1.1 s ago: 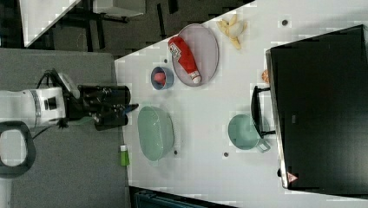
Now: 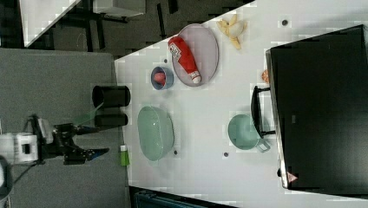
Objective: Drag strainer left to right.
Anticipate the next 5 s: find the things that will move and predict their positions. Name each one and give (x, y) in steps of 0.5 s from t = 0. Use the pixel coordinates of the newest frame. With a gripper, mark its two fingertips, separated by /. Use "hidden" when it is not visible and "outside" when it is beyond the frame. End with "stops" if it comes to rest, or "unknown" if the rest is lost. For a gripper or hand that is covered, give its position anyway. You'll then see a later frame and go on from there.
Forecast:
green oval strainer: (155, 133) (155, 133) (155, 133) (155, 133) (157, 131) (159, 129) (162, 127) (169, 129) (181, 128) (196, 125) (208, 123)
black robot gripper: (100, 130)/(109, 150) (106, 128)/(118, 150) (120, 126)/(132, 149) (158, 124)/(162, 146) (162, 121)/(164, 144) (164, 119)/(166, 142) (167, 117)/(169, 140) (175, 117)/(177, 142) (187, 116)/(189, 142) (205, 113)/(206, 140) (216, 109)/(217, 138)

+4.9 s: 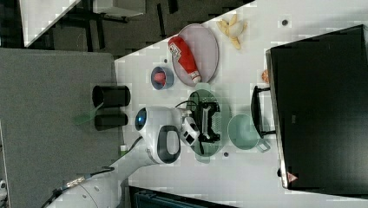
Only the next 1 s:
black robot gripper: (220, 109)/(220, 138) (205, 110)/(208, 138) (190, 111)/(195, 137)

